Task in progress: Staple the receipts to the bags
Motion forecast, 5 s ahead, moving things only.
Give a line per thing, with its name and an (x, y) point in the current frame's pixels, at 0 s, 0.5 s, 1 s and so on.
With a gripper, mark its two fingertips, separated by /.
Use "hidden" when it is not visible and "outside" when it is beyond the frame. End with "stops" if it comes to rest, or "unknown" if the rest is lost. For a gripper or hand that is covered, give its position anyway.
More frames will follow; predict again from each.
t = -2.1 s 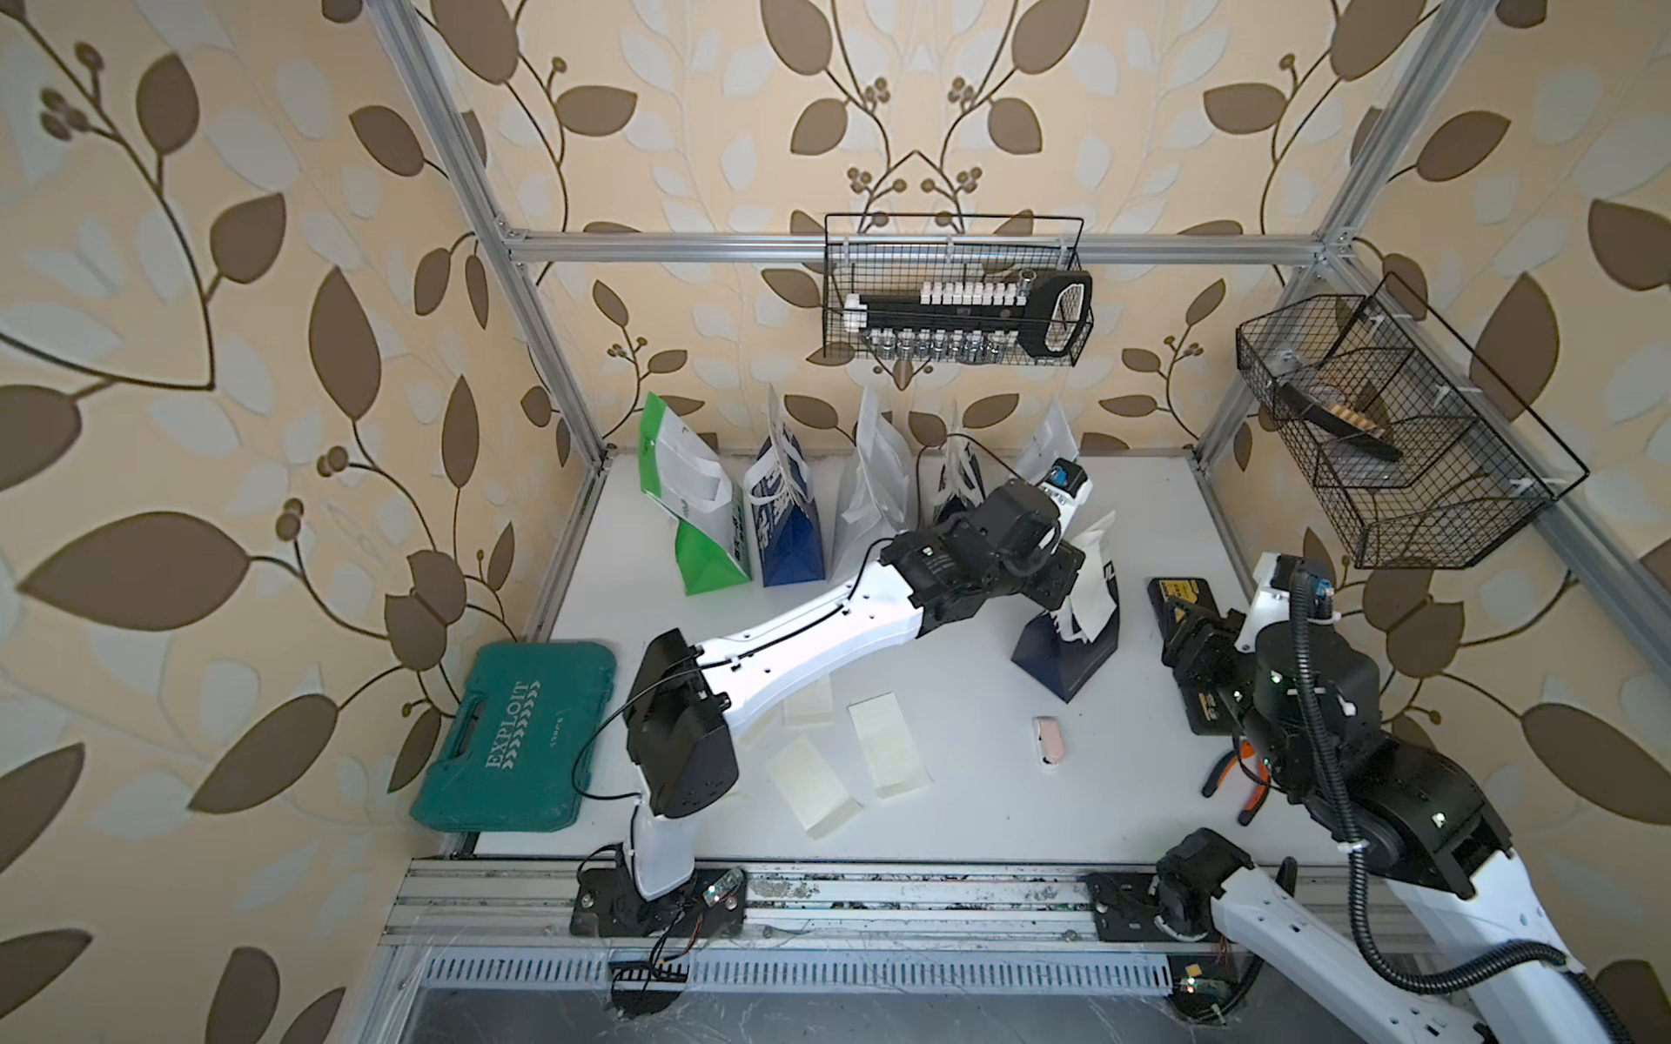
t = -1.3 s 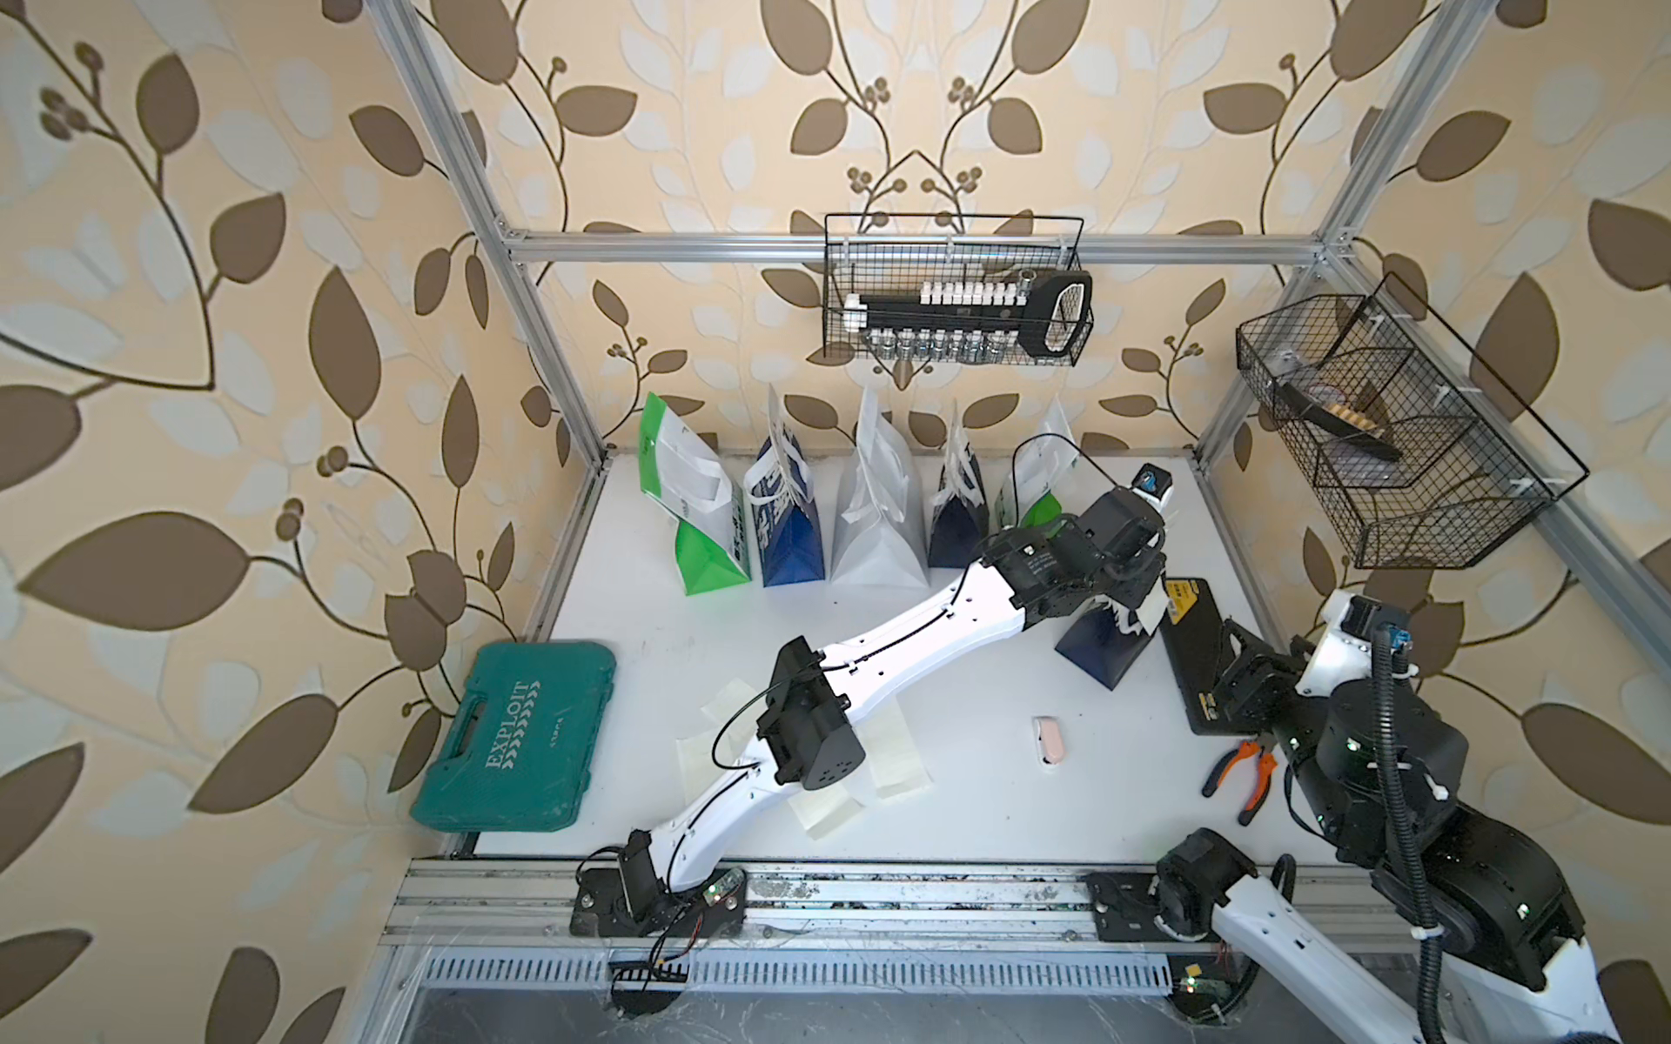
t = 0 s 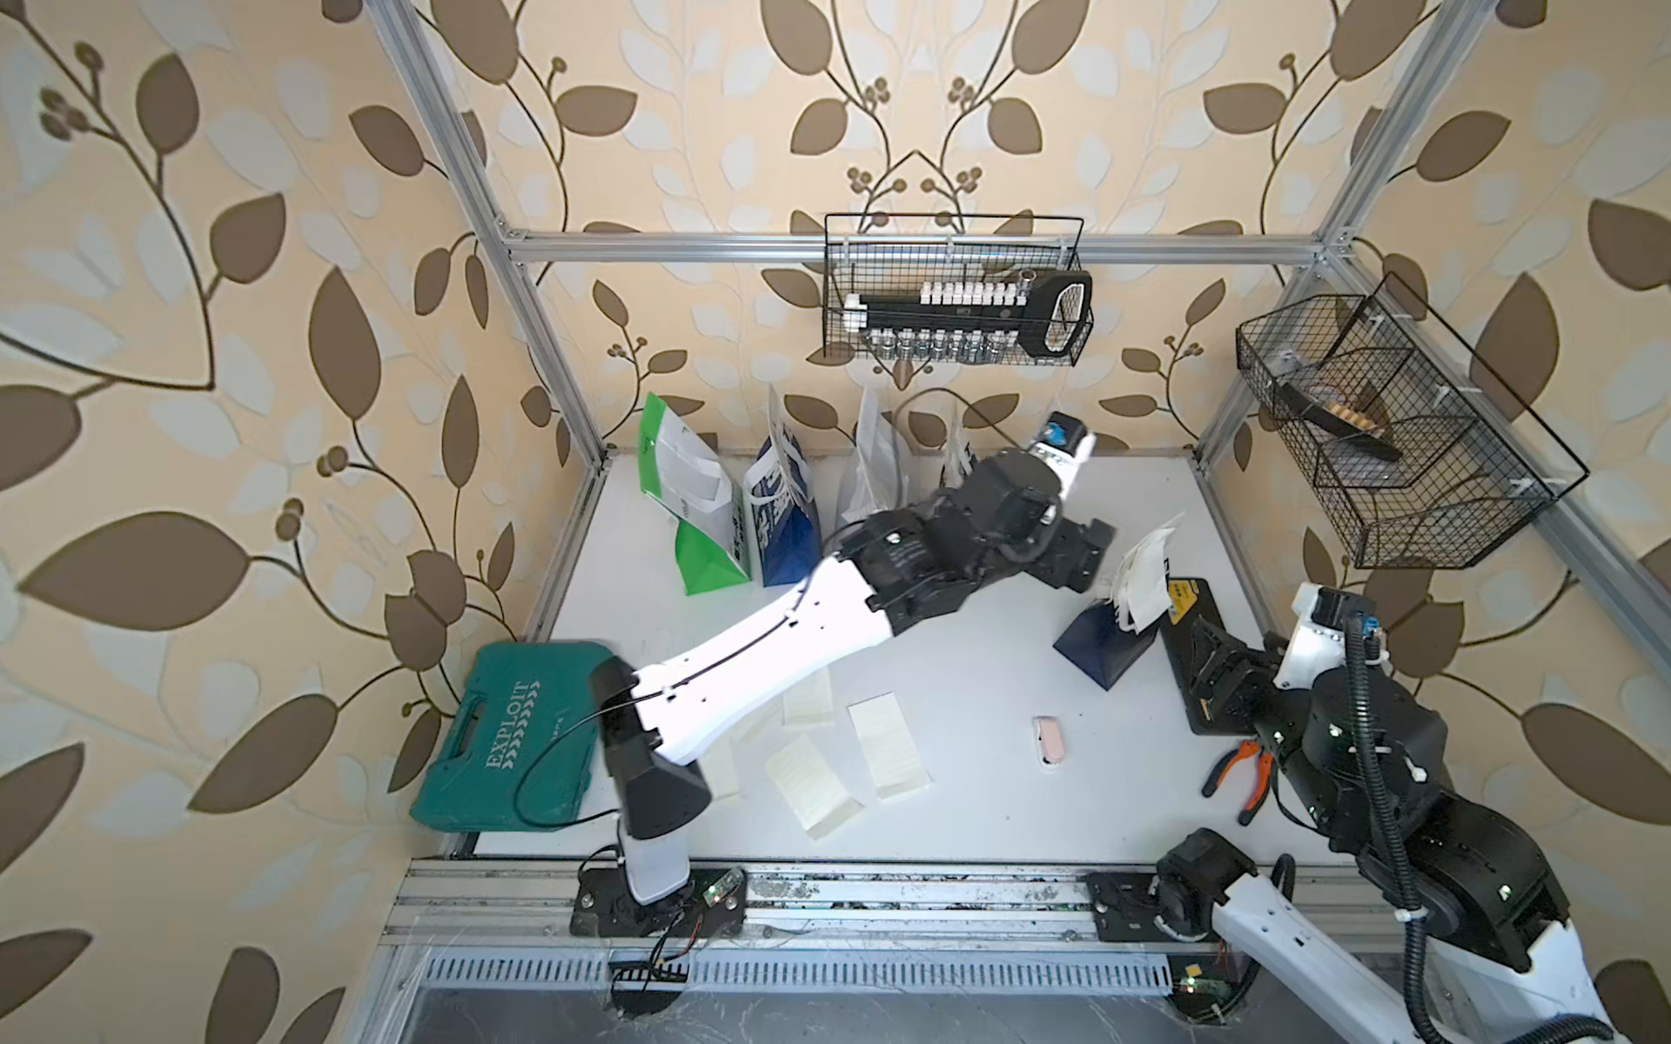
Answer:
large green and white bag: (692, 504) (692, 504) (692, 504) (692, 504) (668, 488) (632, 465) (610, 456) (639, 493) (646, 490) (666, 488) (685, 485)
white paper receipt: (888, 744) (888, 744) (888, 744) (888, 744) (888, 744) (888, 744) (888, 744) (888, 744) (889, 743) (905, 732) (920, 721)
robot's left gripper: (1028, 493)/(1100, 526) (623, 462)/(689, 438) (625, 491)/(672, 469) (641, 490)/(669, 477) (648, 482)/(650, 481) (612, 457)/(615, 456) (571, 485)/(573, 483) (603, 520)/(606, 519) (610, 520)/(613, 519) (613, 520)/(616, 519) (629, 517)/(632, 516)
robot's right gripper: (1194, 624)/(1259, 638) (1154, 621)/(1213, 629) (1153, 622)/(1212, 630) (1151, 622)/(1210, 629) (1149, 621)/(1208, 629) (1137, 624)/(1193, 628) (1011, 678)/(1053, 667) (886, 726)/(927, 706) (878, 712)/(908, 696) (876, 705)/(885, 700) (888, 697)/(890, 695)

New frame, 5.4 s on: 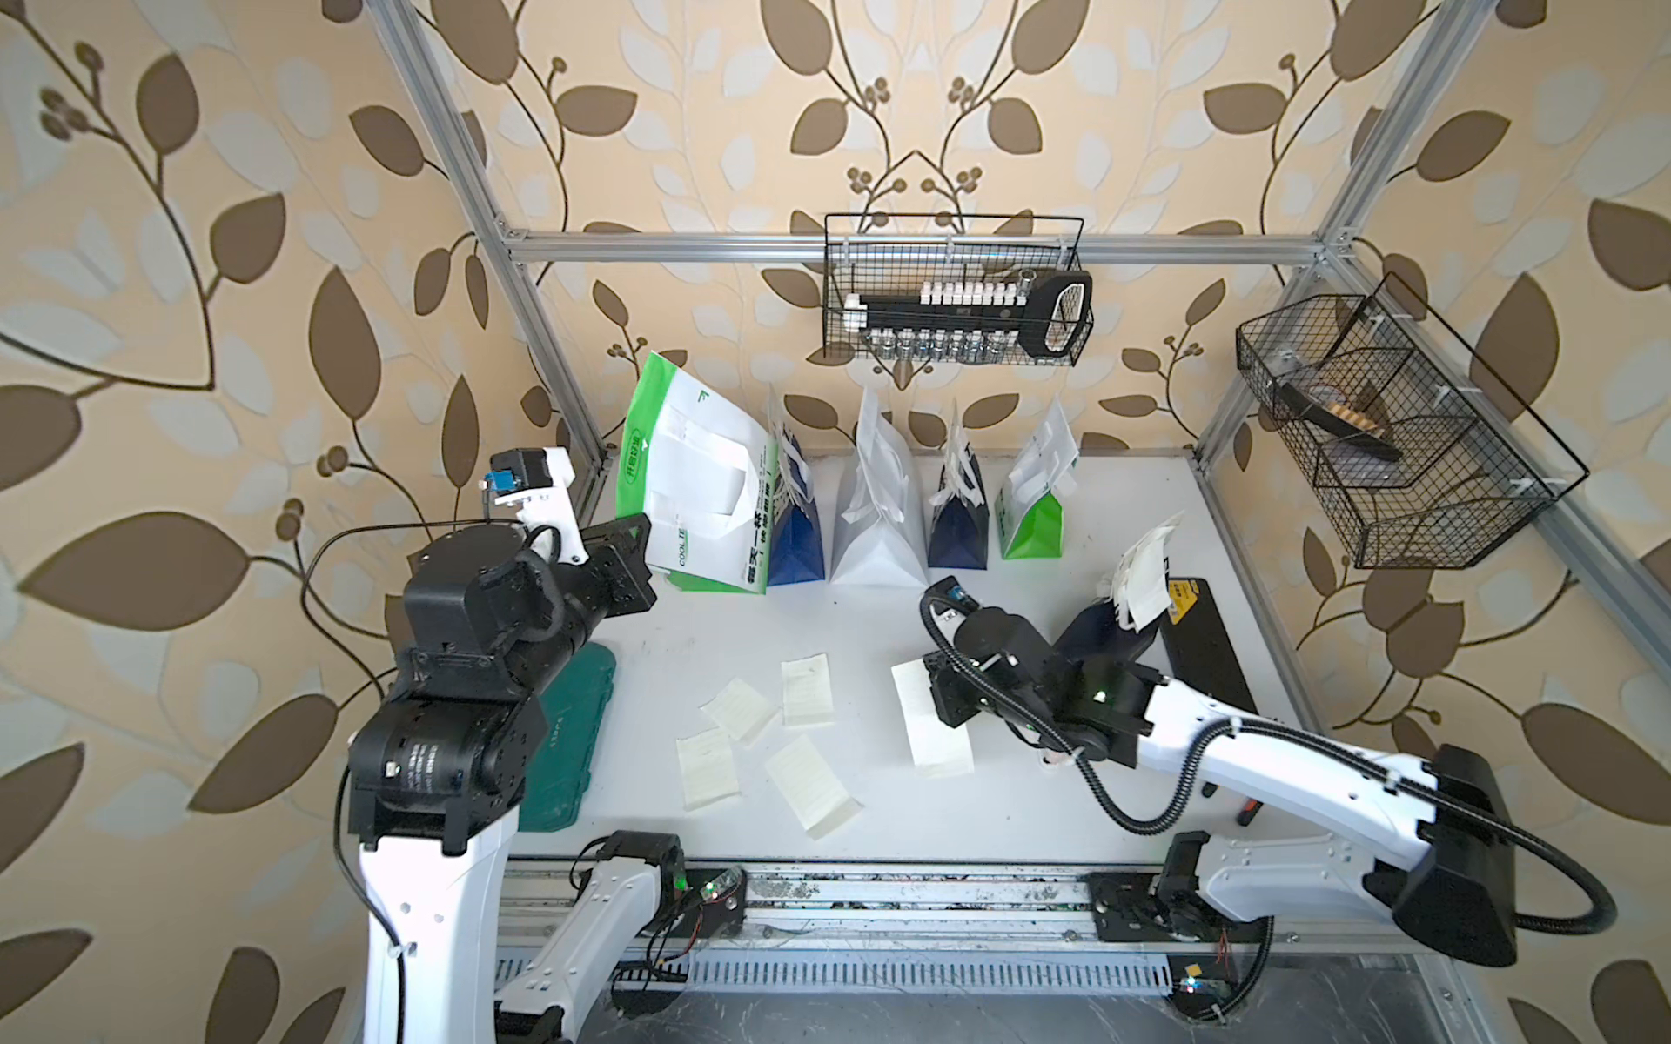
large green and white bag: (700, 483) (802, 483) (851, 567) (899, 650) (917, 682) stops
white paper receipt: (932, 713) (1003, 707) (985, 708) (968, 709) (959, 706) (956, 699) (932, 676) (927, 658) stops
robot's left gripper: (641, 521)/(644, 520) (711, 522)/(713, 523) (866, 589)/(867, 590) (873, 629)/(874, 631) (873, 643)/(875, 646) (865, 631)/(884, 654) (868, 627)/(884, 646) (874, 624)/(886, 639) stops
robot's right gripper: (926, 663)/(928, 662) (1002, 649)/(1004, 647) (1054, 640)/(1056, 638) (971, 655)/(972, 654) (952, 644)/(954, 642) (942, 644)/(943, 643) (920, 622)/(921, 620) stops

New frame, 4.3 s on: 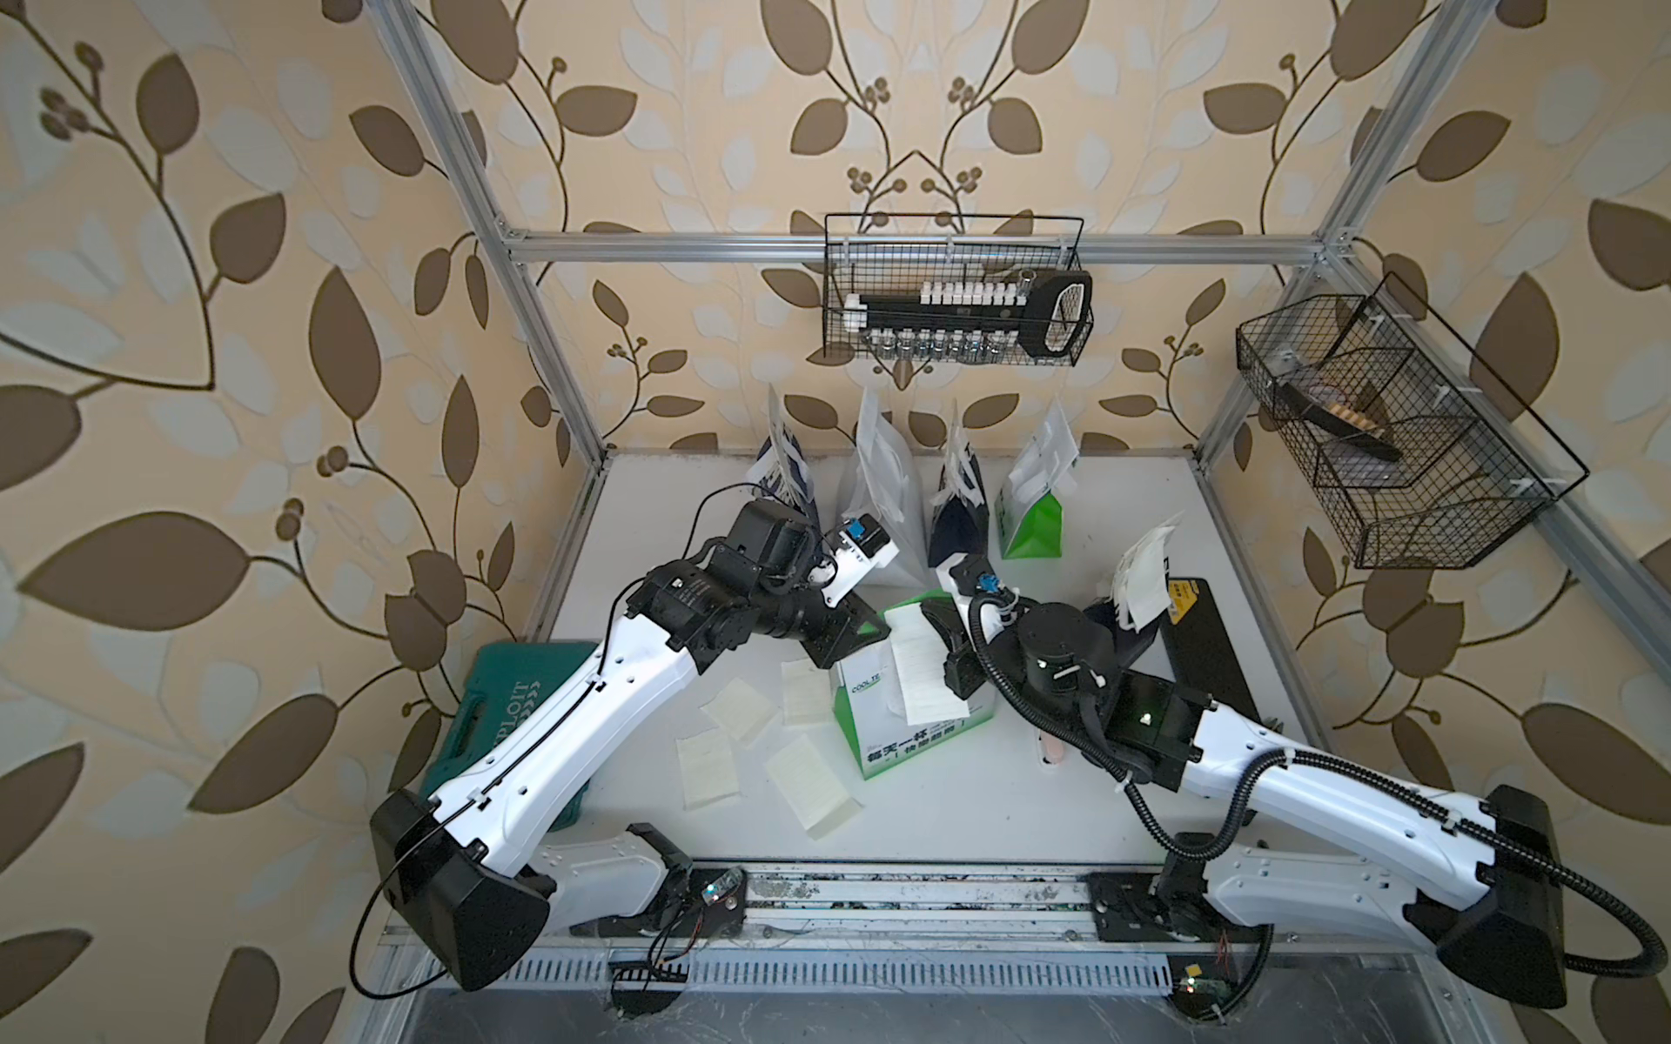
large green and white bag: (911, 681) (911, 681) (911, 681) (911, 681) (911, 681) (910, 676) (914, 668) (896, 650) (880, 635) stops
white paper receipt: (927, 663) (925, 663) (922, 663) (919, 663) (916, 663) (912, 660) (912, 659) (894, 644) (879, 630) stops
robot's left gripper: (877, 622)/(887, 633) (879, 623)/(886, 632) (879, 623)/(886, 632) (878, 622)/(886, 631) (881, 625)/(883, 628) (881, 620)/(882, 622) (879, 620)/(880, 622) (864, 614)/(865, 615) (841, 600)/(843, 601) stops
robot's right gripper: (922, 609)/(924, 607) (919, 610)/(921, 609) (918, 611)/(919, 609) (916, 612)/(917, 610) (913, 615)/(914, 613) (919, 616)/(947, 595) (952, 625)/(994, 592) (1017, 632)/(1061, 611) (1044, 683)/(1091, 681) (1028, 729)/(1069, 728) (1031, 742)/(1061, 740)

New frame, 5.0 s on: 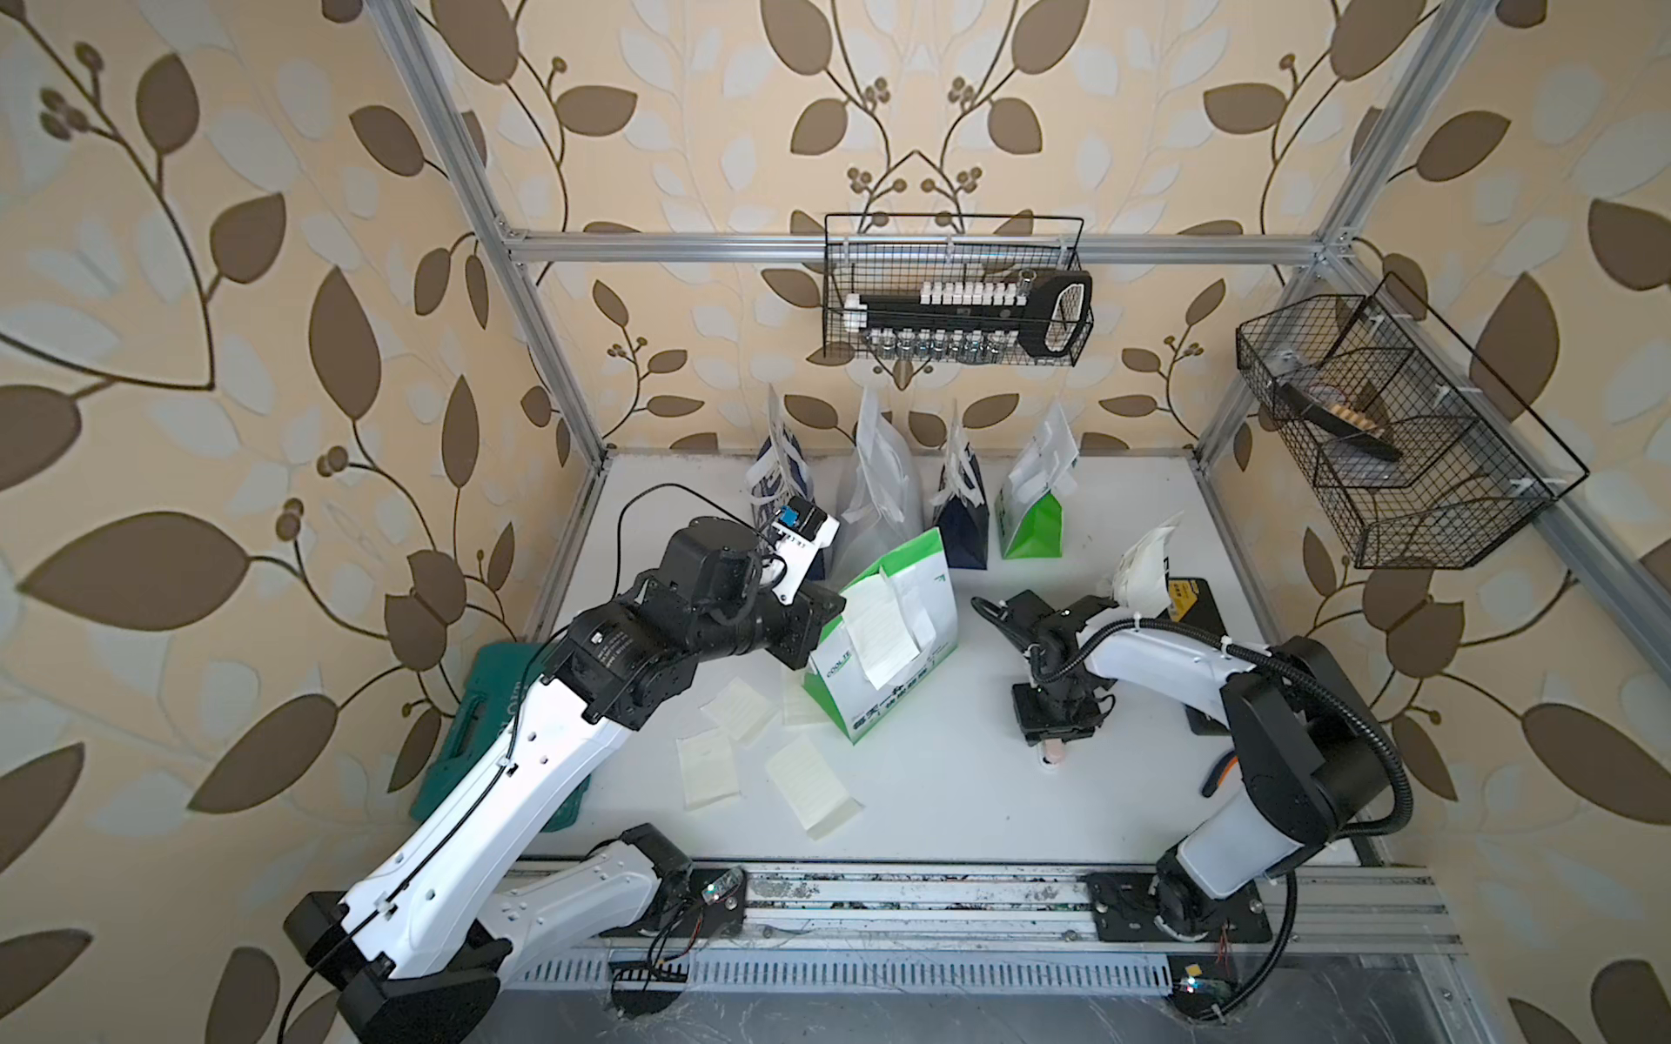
large green and white bag: (880, 632) (882, 634) (891, 642) (899, 650) (903, 654) (897, 653) (891, 652) (890, 655) (892, 657) (895, 648) (912, 682)
white paper receipt: (877, 626) (880, 632) (888, 629) (896, 627) (900, 628) (897, 629) (894, 631) (897, 640) (898, 646) (898, 645) (907, 678)
small pink stapler: (1050, 741) (1044, 713) (967, 639) (890, 565) (864, 540) (860, 550) (861, 560) (870, 565) (872, 575) (884, 589) (895, 628)
robot's left gripper: (839, 602)/(841, 603) (839, 602)/(841, 603) (843, 595)/(845, 596) (846, 594)/(848, 595) (847, 598)/(849, 599) (842, 598)/(844, 598) (843, 598)/(845, 599) (847, 603)/(849, 604) (852, 608)/(854, 609) (856, 608)/(858, 610) (866, 640)/(868, 643)
robot's right gripper: (1031, 742)/(1061, 740) (1030, 704)/(1046, 703) (947, 584)/(962, 578) (853, 546)/(867, 541) (850, 534)/(864, 530) (845, 551)/(860, 546) (844, 561)/(859, 555) (854, 569)/(870, 561) (856, 578)/(885, 563) (892, 589)/(941, 558) (948, 584)/(980, 533)

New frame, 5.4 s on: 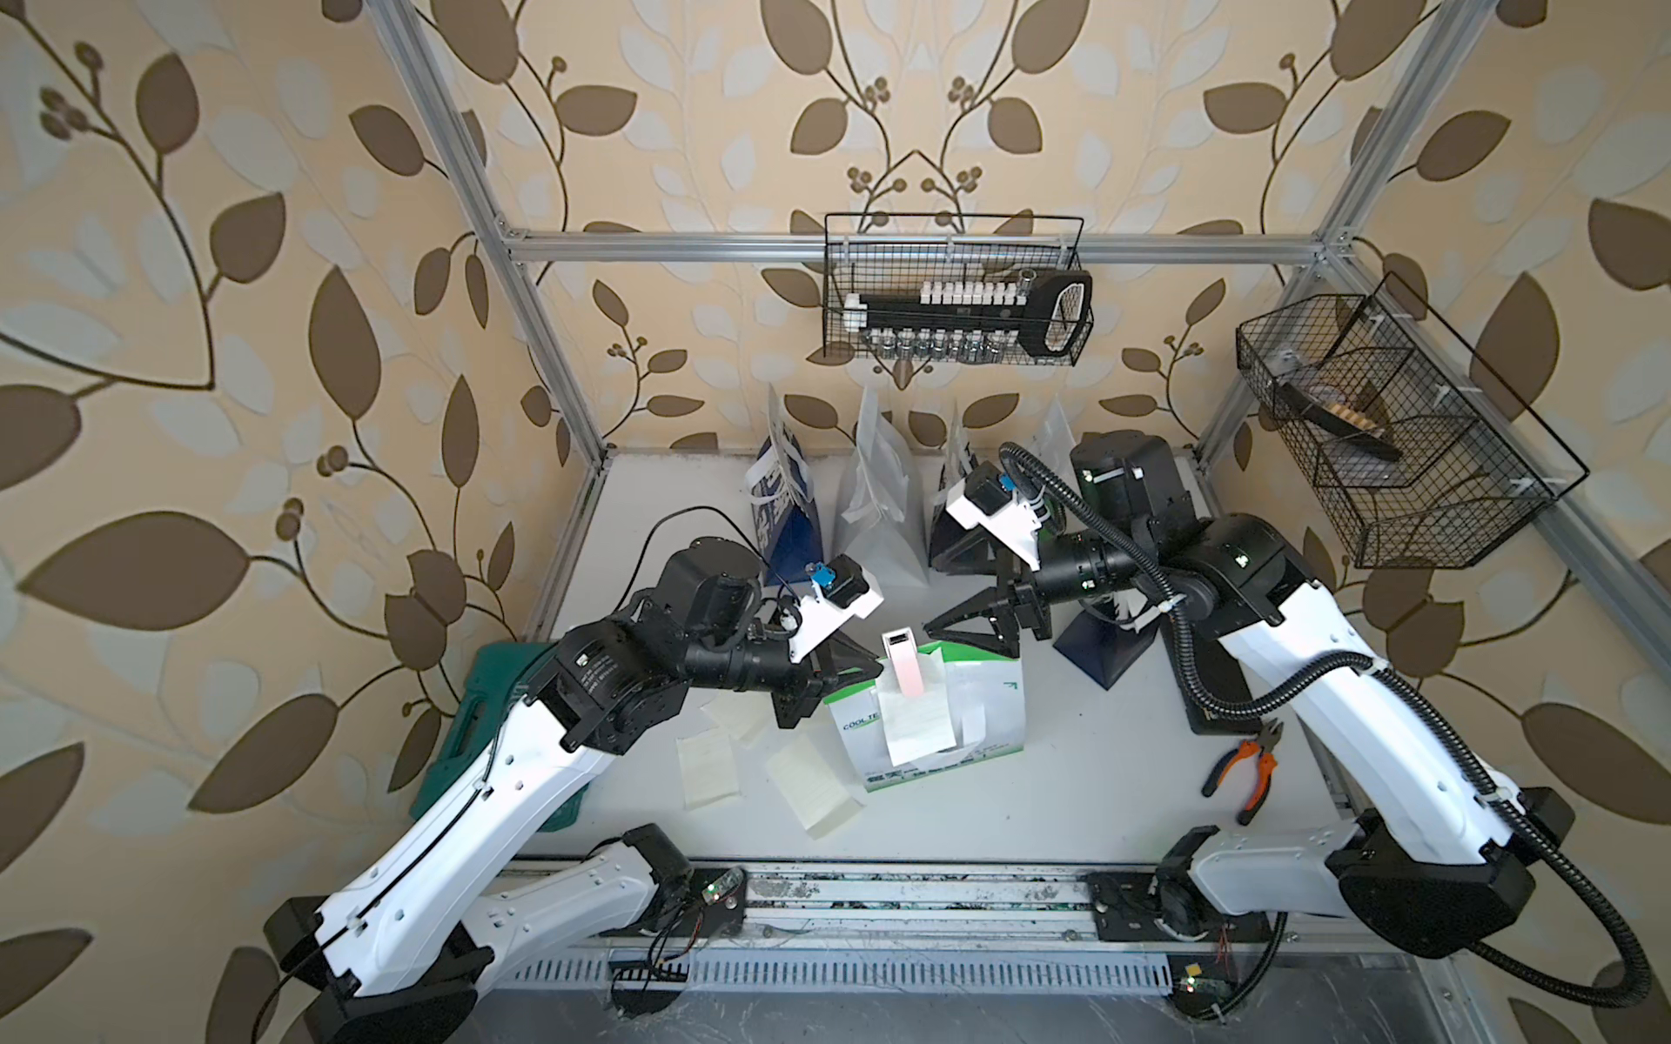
large green and white bag: (927, 713) (934, 706) (933, 696) (930, 687) (929, 671) (919, 642) (919, 650) (912, 653) (850, 649) (699, 615) (652, 567)
white paper receipt: (914, 707) (921, 703) (921, 697) (917, 691) (919, 667) (919, 632) (917, 634) (912, 633) (856, 633) (727, 604) (680, 554)
small pink stapler: (903, 660) (918, 655) (918, 645) (915, 637) (917, 620) (907, 582) (905, 567) (932, 538) (1010, 501) (1029, 524) (1028, 545)
robot's left gripper: (877, 665)/(878, 668) (892, 661)/(893, 664) (893, 652)/(894, 655) (892, 649)/(893, 651) (893, 632)/(894, 634) (884, 593)/(886, 595) (886, 593)/(887, 594) (886, 594)/(888, 595) (818, 612)/(820, 613) (679, 582)/(682, 582) (631, 505)/(634, 505)
robot's right gripper: (929, 630)/(935, 570) (930, 674)/(922, 603) (917, 680)/(908, 610) (909, 659)/(907, 643) (925, 627)/(933, 566) (916, 587)/(944, 546) (886, 584)/(911, 559) (912, 535)/(928, 525) (1009, 497)/(1027, 491) (1027, 521)/(1044, 516) (1018, 546)/(1035, 540)

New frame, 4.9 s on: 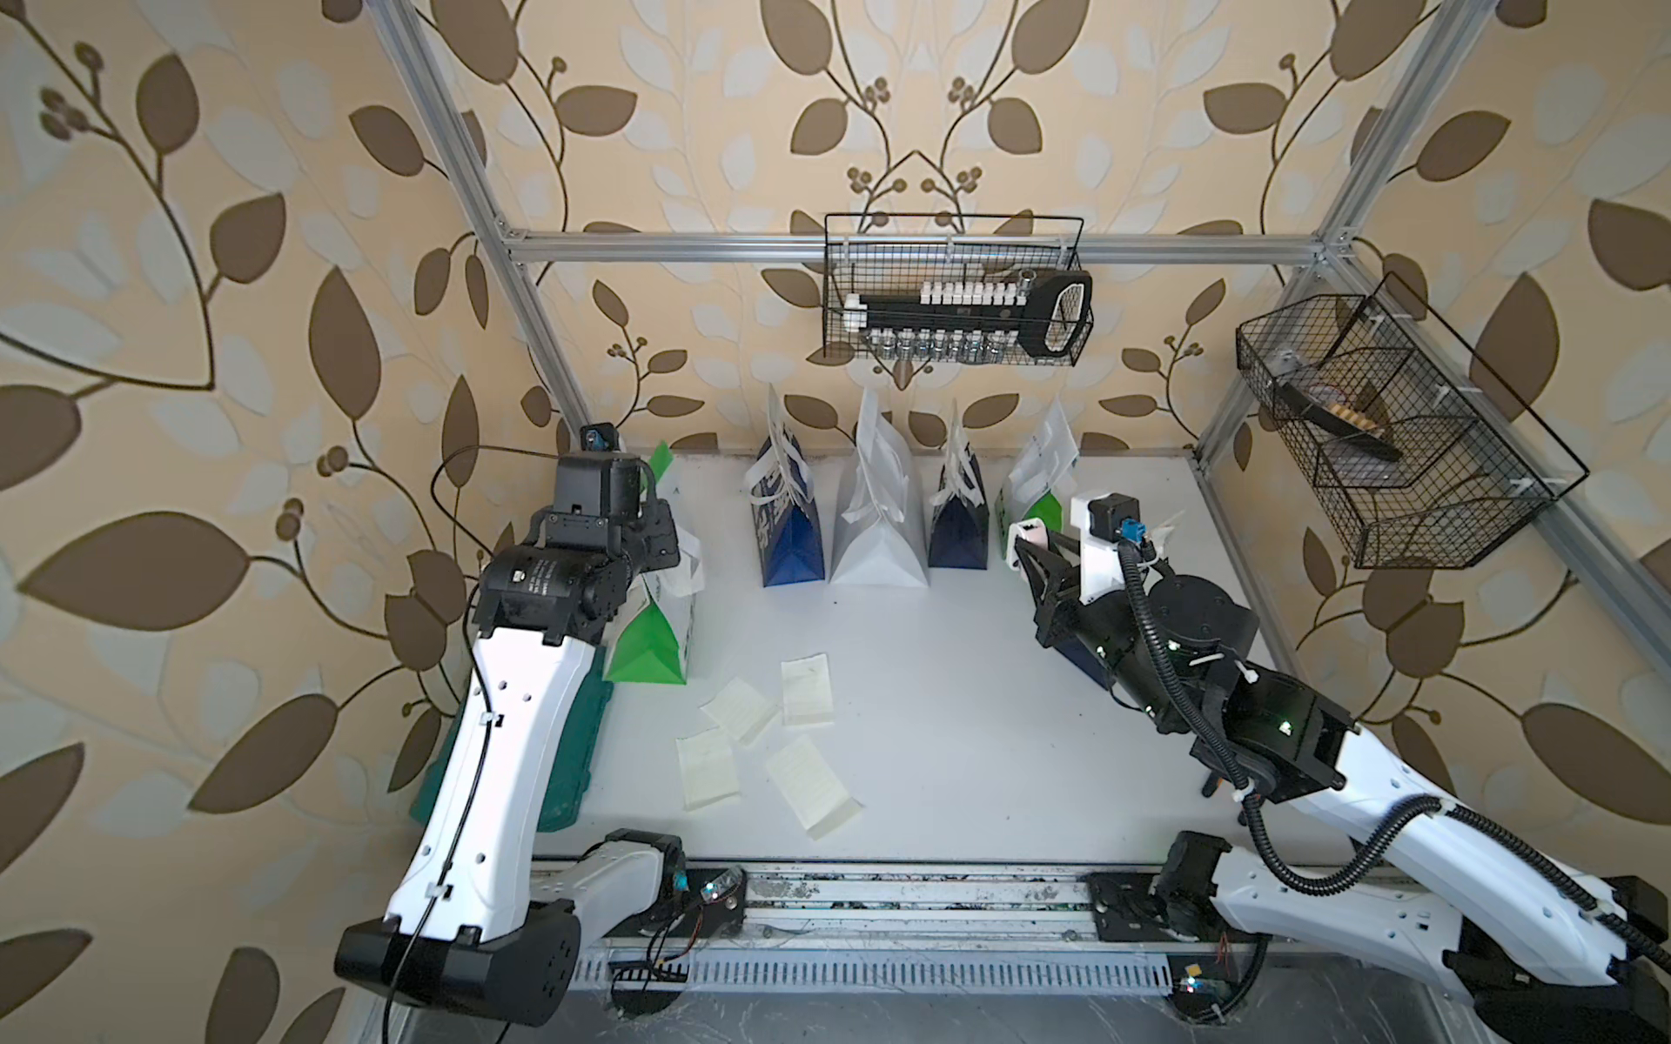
large green and white bag: (653, 572) (648, 548) (643, 525) (639, 507) (635, 513) (619, 501) stops
white paper receipt: (681, 559) (672, 533) (663, 508) (652, 488) (637, 488) (616, 472) (616, 472) (619, 470) (619, 470) hidden hidden
small pink stapler: (1029, 543) (1023, 552) (1017, 562) (1013, 569) (1013, 571) (1013, 572) (1013, 577) (1008, 583) (1008, 606) (1017, 650) (1047, 705)
blue and white lettered bag: (783, 509) (783, 509) (783, 509) (783, 509) (783, 509) (783, 509) (783, 509) (779, 505) (758, 477) (755, 447) (835, 517)
robot's left gripper: (634, 526)/(637, 526) (616, 472)/(618, 472) (611, 455)/(613, 454) (580, 469)/(626, 451) (570, 437)/(625, 412) (740, 449)/(795, 443) (761, 459)/(797, 456) (765, 460)/(774, 460) (741, 435)/(743, 435) (694, 437)/(697, 437) (767, 515)/(769, 515)
robot's right gripper: (1019, 543)/(1036, 537) (1010, 564)/(1026, 558) (1002, 571)/(1018, 564) (1003, 573)/(1019, 566) (1005, 575)/(1021, 568) (1004, 576)/(1019, 569) (1004, 580)/(1019, 573) (999, 585)/(1015, 578) (1002, 603)/(1017, 596) (1006, 644)/(1020, 640) (1037, 690)/(1051, 688)

